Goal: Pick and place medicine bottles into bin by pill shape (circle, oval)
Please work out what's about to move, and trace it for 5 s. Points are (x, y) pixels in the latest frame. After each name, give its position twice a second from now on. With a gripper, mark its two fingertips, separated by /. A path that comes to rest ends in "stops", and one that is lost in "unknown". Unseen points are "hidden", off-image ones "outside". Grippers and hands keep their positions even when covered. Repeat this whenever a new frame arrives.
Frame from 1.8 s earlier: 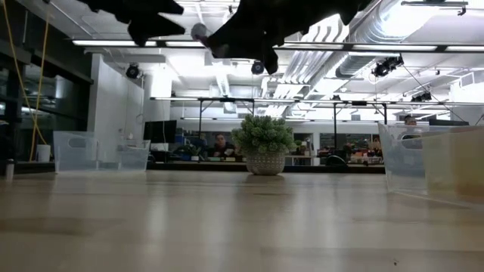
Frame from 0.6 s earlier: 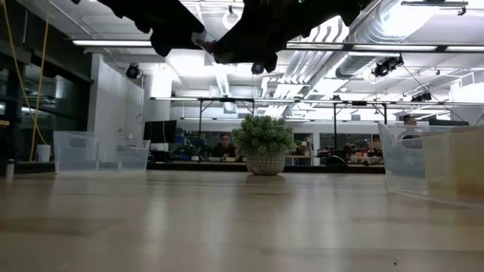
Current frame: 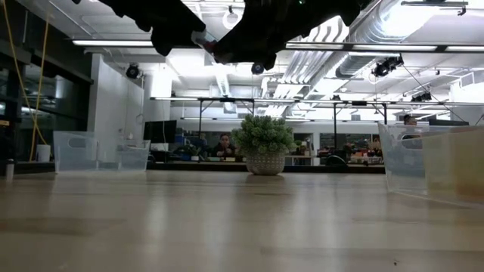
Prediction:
small clear bottle with red pills: (209, 45) (210, 48) (203, 52) (169, 60) (145, 81) (136, 120) (130, 141) (126, 158) stops
robot's left gripper: (208, 46)/(208, 36) (208, 44)/(208, 38) (207, 46)/(206, 41) (169, 42)/(168, 40) (130, 66)/(133, 67) (128, 101)/(133, 101) (125, 125)/(132, 125) (122, 134)/(129, 134) (120, 139)/(128, 139) (118, 139)/(130, 139) (135, 100)/(149, 98)
robot's right gripper: (213, 54)/(215, 59) (213, 54)/(214, 59) (212, 45)/(215, 55) (245, 56)/(250, 62) (247, 59)/(254, 65) (246, 59)/(254, 66) (246, 59)/(255, 66) (243, 55)/(252, 63) stops

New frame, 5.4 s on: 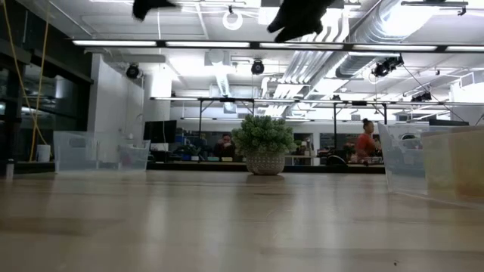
robot's left gripper: (173, 13)/outside outside outside outside outside outside outside outside outside outside outside
robot's right gripper: (266, 33)/(273, 43) outside/(290, 5) outside/(292, 4) outside/(292, 7) outside/(293, 12) outside/(294, 19) outside/(295, 22) outside/(295, 22) (292, 1)/(296, 24) (293, 5)/(297, 27) (297, 18)/(300, 37)

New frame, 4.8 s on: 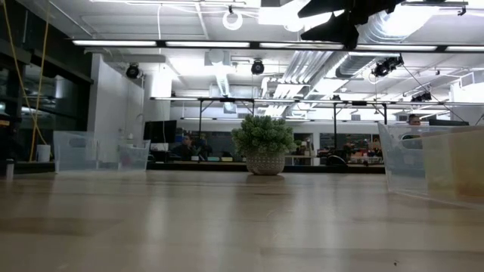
amber pill bottle: hidden hidden hidden hidden hidden hidden (144, 17) (196, 6) hidden hidden hidden
robot's left gripper: outside outside outside outside outside outside (143, 13)/(141, 3) (178, 4)/outside outside outside outside
robot's right gripper: (296, 17)/(300, 37) (297, 21)/(301, 38) (297, 21)/(301, 38) (297, 21)/(301, 38) (296, 22)/(302, 39) (296, 23)/(302, 39) (297, 23)/(302, 41) outside/(294, 13) outside outside outside

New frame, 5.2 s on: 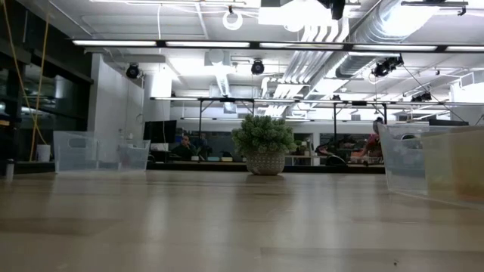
amber pill bottle: hidden hidden (200, 2) (166, 51) (108, 110) (112, 127) (116, 145) (119, 155) stops
robot's left gripper: outside outside outside (163, 36)/(171, 37) (106, 91)/(116, 91) (118, 122)/(122, 121) (123, 139)/(115, 141) (125, 140)/(117, 142) (141, 111)/(135, 112) outside outside

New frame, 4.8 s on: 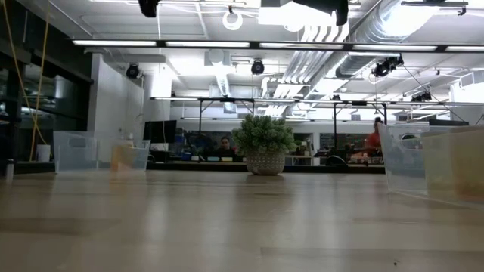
robot's left gripper: outside outside outside outside (125, 27)/(125, 27) (115, 51)/(115, 51) (118, 56)/(118, 56) stops
robot's right gripper: outside outside outside outside outside outside outside (398, 4)/(398, 4) (383, 51)/(383, 51) (382, 67)/(382, 67) (382, 67)/(382, 67)

